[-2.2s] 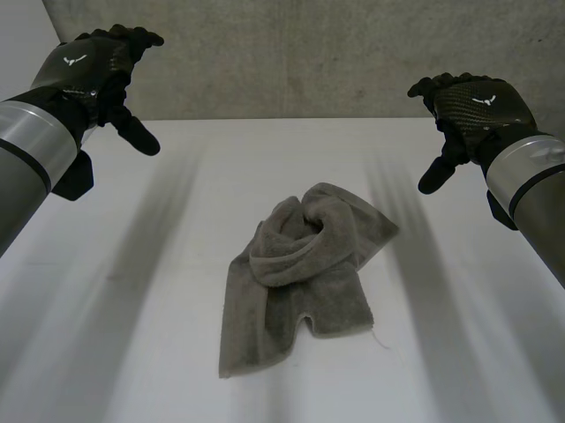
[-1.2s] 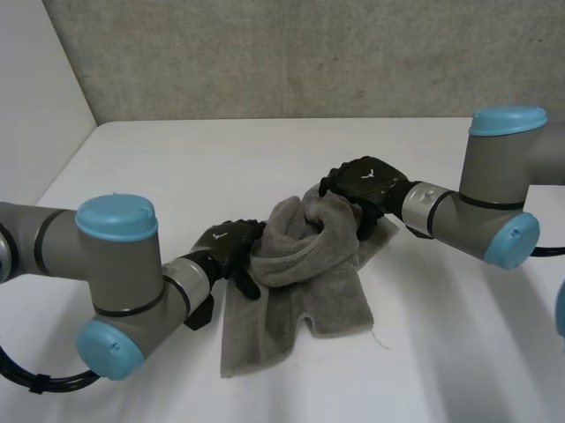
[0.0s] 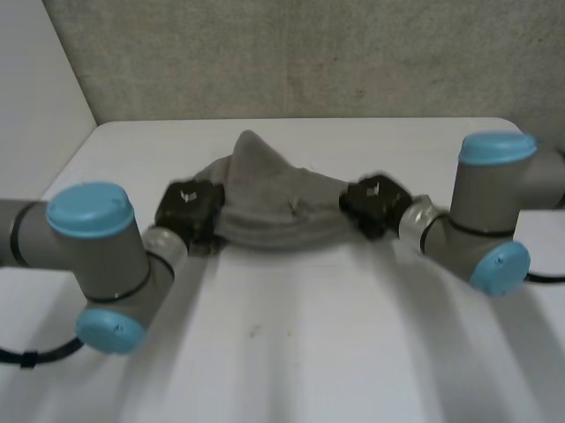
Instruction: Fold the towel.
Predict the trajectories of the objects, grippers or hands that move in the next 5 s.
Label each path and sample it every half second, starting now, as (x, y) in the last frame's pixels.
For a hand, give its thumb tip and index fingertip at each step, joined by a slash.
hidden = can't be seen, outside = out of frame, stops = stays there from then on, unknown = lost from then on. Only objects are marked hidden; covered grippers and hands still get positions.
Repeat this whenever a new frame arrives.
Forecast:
gray towel: (274, 203) (283, 224) (291, 244) (287, 241) (292, 232) (306, 227) (309, 216) (313, 205) (303, 145) (290, 72) (263, 100)
left robot hand: (210, 244)/(220, 214) (207, 269)/(225, 221) (204, 293)/(230, 227) (181, 292)/(206, 225) (195, 283)/(222, 220) (205, 257)/(231, 207) (191, 222)/(214, 186) (177, 186)/(197, 165) outside outside outside
right robot hand: (367, 233)/(344, 209) (362, 243)/(318, 210) (356, 254)/(292, 210) (339, 254)/(288, 229) (359, 223)/(323, 203) (404, 215)/(369, 194) (420, 193)/(387, 174) (436, 172)/(405, 155) outside outside outside

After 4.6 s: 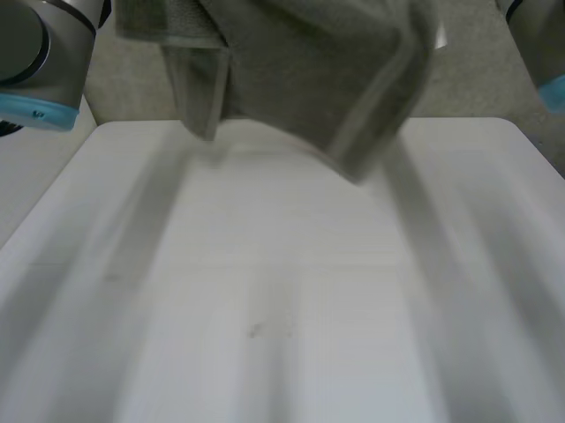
gray towel: (287, 57) (257, 111) (228, 165) (210, 174) (259, 155) (298, 224) (312, 98) (284, 135) (276, 182) (278, 197) (278, 201)
left robot hand: outside outside (161, 116)/(183, 93) (154, 99)/(178, 72) (136, 117)/(156, 91) (156, 176)/(175, 153) outside (161, 183)/(175, 164) (152, 221)/(167, 201) (156, 250)/(171, 227) (150, 262)/(166, 235)
right robot hand: outside outside (283, 226)/(276, 163) (279, 237)/(273, 184) (398, 92)/(385, 63) (432, 159)/(407, 139) outside (382, 173)/(360, 152) (401, 212)/(391, 193) (425, 220)/(414, 208) (436, 221)/(424, 211)

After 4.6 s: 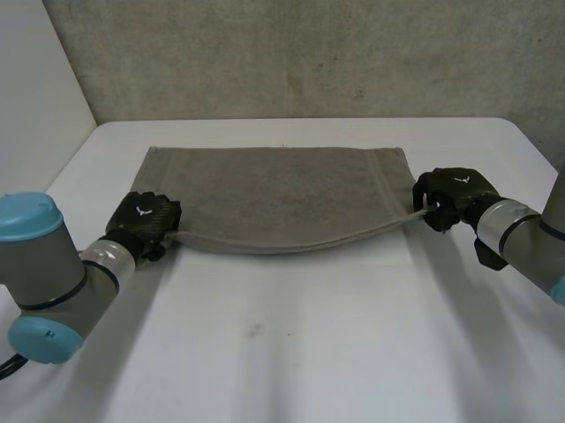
gray towel: (278, 198) (278, 201) (279, 205) (279, 207) (281, 208) (282, 209) (291, 244) (299, 267) (300, 267) (311, 247) (306, 213)
left robot hand: (158, 255)/(173, 231) (148, 264)/(165, 236) (138, 273)/(157, 240) (130, 278)/(148, 243) (124, 268)/(139, 238) (118, 258)/(130, 234) (114, 283)/(126, 260) (120, 311)/(135, 286) (122, 309)/(139, 286) (123, 275)/(142, 253) (142, 200)/(154, 180)
right robot hand: (430, 219)/(418, 209) (438, 222)/(425, 211) (446, 224)/(433, 213) (454, 226)/(440, 215) (457, 226)/(443, 214) (461, 225)/(446, 214) (479, 276)/(459, 267) (492, 291)/(473, 282) (487, 298)/(469, 290) (489, 245)/(467, 226) (463, 184)/(449, 160)

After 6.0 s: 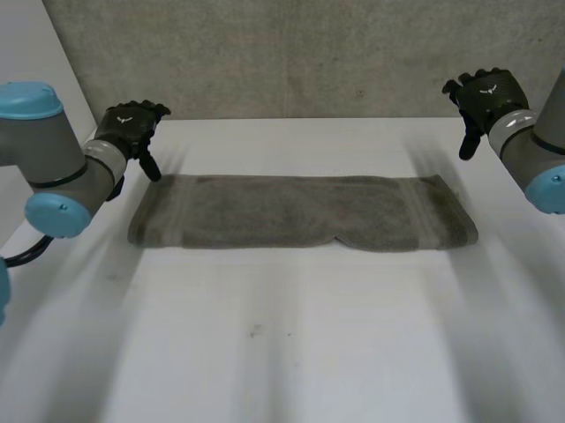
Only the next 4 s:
gray towel: (305, 212) (340, 219) (376, 225) (361, 227) (326, 228) (328, 229) (307, 229) (286, 227) (286, 227)
left robot hand: (156, 178)/(169, 112) (152, 203)/(167, 134) (147, 227)/(165, 157) (140, 245)/(160, 172) (138, 247)/(156, 172) (141, 247)/(159, 171) (140, 249)/(159, 172) (142, 248)/(161, 171) (256, 208)/(275, 130)
right robot hand: (465, 156)/(444, 91) outside outside outside (313, 221)/(282, 174) (387, 247)/(359, 207) (358, 197)/(341, 177) (262, 257)/(223, 199) (332, 228)/(315, 157)

